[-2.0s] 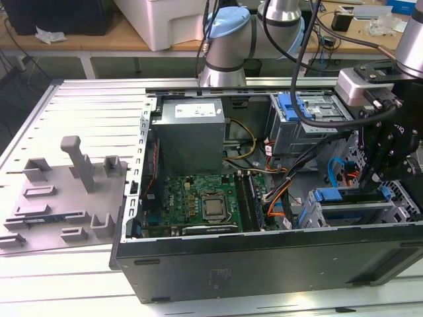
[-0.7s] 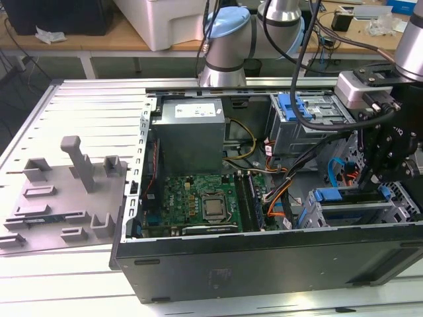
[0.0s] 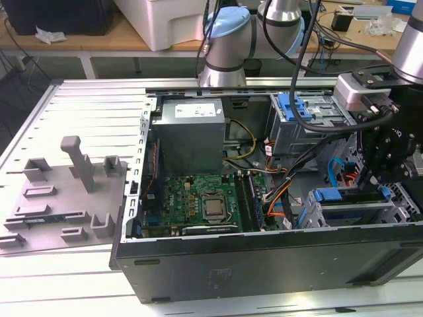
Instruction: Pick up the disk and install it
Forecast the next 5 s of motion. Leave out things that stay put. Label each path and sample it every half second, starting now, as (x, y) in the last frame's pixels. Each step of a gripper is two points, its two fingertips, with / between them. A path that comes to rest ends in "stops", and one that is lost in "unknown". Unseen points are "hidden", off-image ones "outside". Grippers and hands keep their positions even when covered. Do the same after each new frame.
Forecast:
gripper: (366, 184)/(368, 187) (365, 184)/(367, 188) (365, 184)/(367, 188) (365, 184)/(367, 188) (364, 168)/(379, 190) (365, 166)/(381, 189) stops

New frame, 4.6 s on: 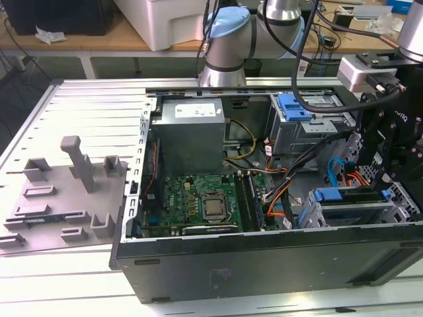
gripper: (364, 164)/(379, 186) (364, 164)/(379, 186) (359, 162)/(374, 183) (357, 160)/(372, 181) (357, 157)/(372, 178) (358, 161)/(366, 173) (353, 159)/(360, 170) (352, 157)/(359, 168) (359, 157)/(366, 167) (357, 157)/(364, 168) (353, 156)/(361, 166)

